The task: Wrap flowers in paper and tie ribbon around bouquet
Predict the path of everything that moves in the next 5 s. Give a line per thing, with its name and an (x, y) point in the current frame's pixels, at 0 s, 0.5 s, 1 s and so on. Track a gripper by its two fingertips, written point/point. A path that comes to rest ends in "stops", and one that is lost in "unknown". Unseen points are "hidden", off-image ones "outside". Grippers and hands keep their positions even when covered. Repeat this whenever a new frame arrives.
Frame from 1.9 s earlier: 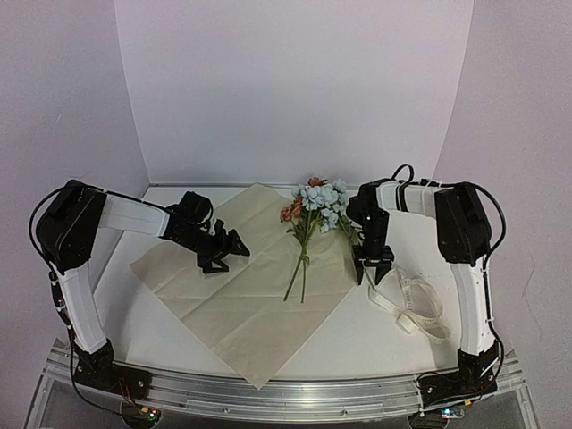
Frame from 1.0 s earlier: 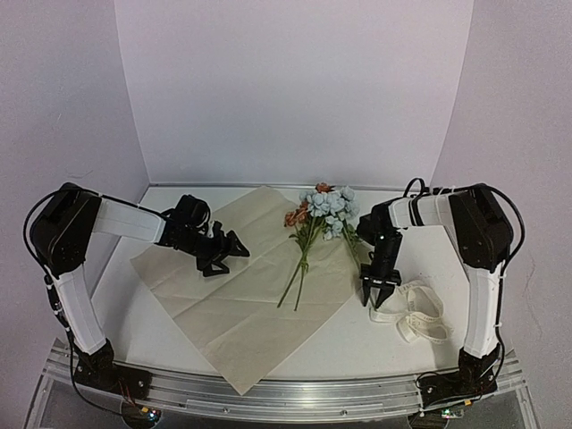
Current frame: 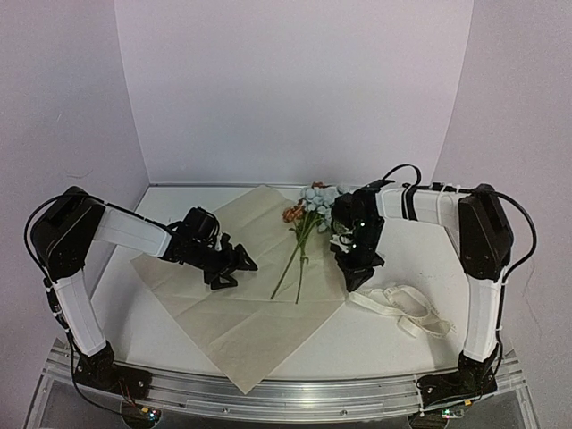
beige wrapping paper: (247, 281) (214, 304) (206, 310) (206, 310) (206, 308) (208, 305) (215, 301) (219, 300) (215, 299) (213, 298) (229, 295)
cream ribbon: (404, 310) (386, 306) (375, 305) (375, 306) (380, 307) (386, 309) (391, 311) (404, 308) (403, 308) (403, 308) (409, 313)
blue and orange flowers: (314, 222) (267, 224) (255, 224) (255, 223) (255, 223) (256, 223) (258, 223) (259, 223) (257, 223) (256, 223) (265, 223)
left gripper: (237, 285)/(257, 269) (240, 282)/(259, 267) (236, 281)/(256, 268) (234, 282)/(255, 268) (236, 279)/(256, 265) (238, 275)/(257, 260) (244, 270)/(263, 256) (245, 261)/(265, 249) (195, 257)/(217, 243) (166, 255)/(188, 240) (189, 248)/(211, 236)
right gripper: (348, 290)/(351, 291) (317, 287)/(322, 288) (307, 301)/(321, 299) (303, 315)/(311, 315) (316, 326)/(321, 328) (339, 335)/(344, 336) (386, 328)/(392, 329) (426, 306)/(439, 308) (381, 287)/(397, 290) (338, 274)/(350, 278) (354, 288)/(363, 292)

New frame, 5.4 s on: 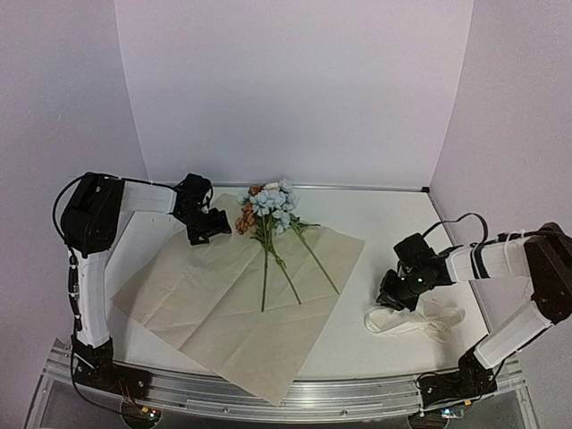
beige wrapping paper: (243, 293) (263, 288) (271, 286) stops
cream ribbon: (415, 318) (427, 323) stops
blue and orange flowers: (273, 222) (295, 218) (304, 216) (304, 216) (304, 216) (303, 217) stops
left gripper: (209, 242)/(231, 232) (233, 236)/(254, 227) (232, 241)/(254, 231) (216, 253)/(238, 243) (200, 265)/(221, 255) (201, 262)/(224, 252) (207, 254)/(233, 245) (214, 246)/(241, 238) (233, 250)/(264, 244) (256, 257)/(293, 255) (280, 265)/(323, 266)
right gripper: (376, 302)/(386, 307) (398, 298)/(410, 303) (392, 285)/(404, 291) (367, 265)/(377, 272) (342, 244)/(350, 253) (336, 241)/(345, 250) (334, 242)/(345, 252) (333, 243)/(345, 253) (341, 249)/(351, 258) (352, 257)/(359, 264) (363, 265)/(368, 270)

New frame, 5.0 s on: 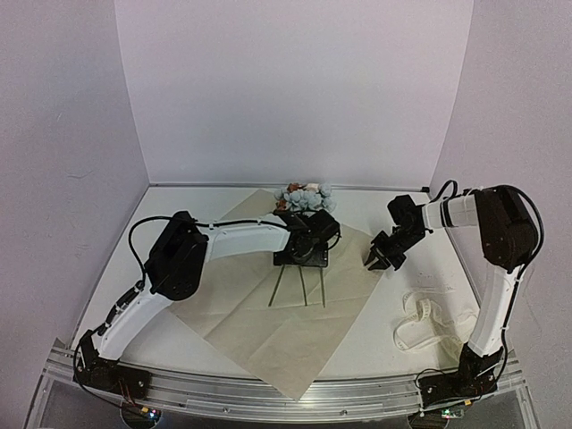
blue and orange flowers: (301, 221) (303, 222) (305, 222) (305, 223) (303, 222) (293, 218) (279, 214) (274, 214) (273, 215) stops
left gripper: (282, 265)/(324, 266) (281, 267)/(325, 267) (285, 265)/(329, 265) (287, 265)/(327, 266) (282, 266)/(310, 267) (275, 264)/(290, 262) (272, 263)/(285, 260) (272, 263)/(283, 261) (266, 264)/(277, 263) (258, 261)/(279, 261) (222, 253)/(253, 249)
right gripper: (364, 265)/(368, 270) (364, 266)/(369, 270) (365, 268)/(370, 273) (366, 270)/(370, 274) (365, 270)/(369, 275) (365, 271)/(368, 275) (366, 272)/(369, 276) (365, 274)/(368, 279) (359, 277)/(364, 281) (355, 272)/(367, 280) (331, 311)/(343, 316)

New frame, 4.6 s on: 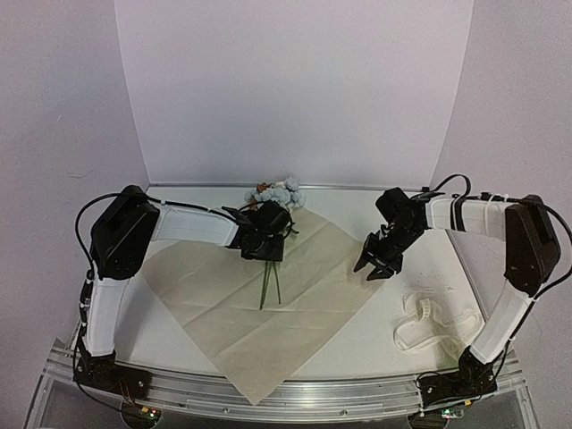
beige wrapping paper: (264, 290) (263, 290) (263, 290) (263, 290) (263, 290) (263, 290) (263, 288) (264, 279) (267, 269) (266, 262) (265, 260)
left gripper: (256, 260)/(279, 261) (216, 252)/(248, 248) (192, 256)/(226, 245) (168, 259)/(204, 241) (147, 259)/(183, 237) (144, 259)/(178, 237) (147, 259)/(182, 238) (152, 259)/(186, 239) (175, 264)/(205, 252) (201, 276)/(224, 272) (214, 285)/(230, 283)
right gripper: (354, 271)/(367, 280) (327, 317)/(339, 322) (306, 346)/(326, 354) (282, 375)/(309, 385) (246, 400)/(274, 407) (241, 402)/(268, 410) (250, 391)/(267, 397) (252, 343)/(262, 348) (259, 284)/(266, 288) (252, 263)/(259, 267) (254, 259)/(271, 274)

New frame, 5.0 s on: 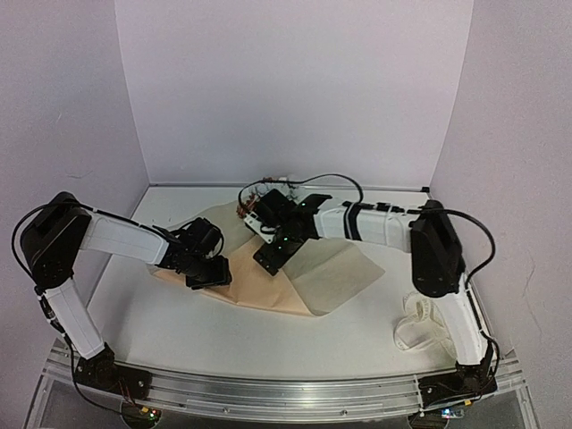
beige wrapping paper: (265, 260) (265, 260) (263, 267) (261, 274) (264, 279) stops
blue and orange flowers: (271, 214) (271, 214) (268, 218) (264, 222) (266, 226) (269, 230) stops
left gripper: (214, 285)/(230, 283) (215, 283)/(231, 281) (220, 297)/(234, 294) (224, 311)/(238, 309) (219, 319)/(232, 318) (211, 327)/(224, 326) (226, 327)/(237, 325) (231, 328)/(241, 326) (226, 330)/(236, 330) (225, 329)/(235, 328) (227, 319)/(236, 317)
right gripper: (255, 259)/(273, 274) (293, 292)/(320, 289) (306, 308)/(325, 305) (317, 322)/(326, 322) (329, 325)/(336, 323) (341, 324)/(348, 321) (349, 316)/(355, 314) (344, 313)/(352, 311) (328, 316)/(339, 314) (303, 328)/(312, 328) (303, 328)/(311, 330)

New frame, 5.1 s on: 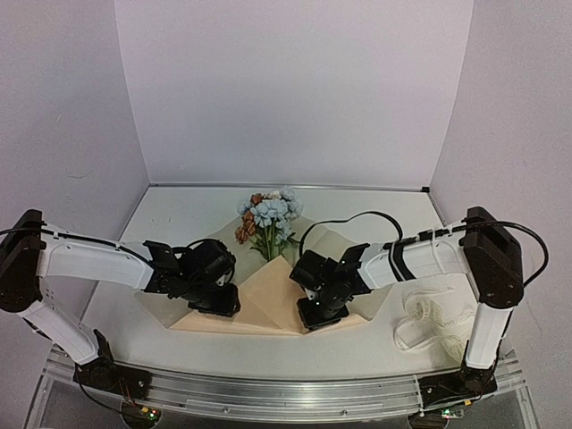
left gripper: (228, 316)/(237, 314) (254, 338)/(267, 331) (251, 344)/(264, 337) stops
right gripper: (304, 328)/(311, 330) (304, 328)/(311, 330) (303, 327)/(310, 329) (302, 327)/(309, 329) (300, 329)/(307, 330) (305, 333)/(312, 334) (312, 336)/(319, 337) (335, 334)/(342, 335) (350, 325)/(357, 327) (337, 323)/(344, 326) (311, 328)/(318, 330)

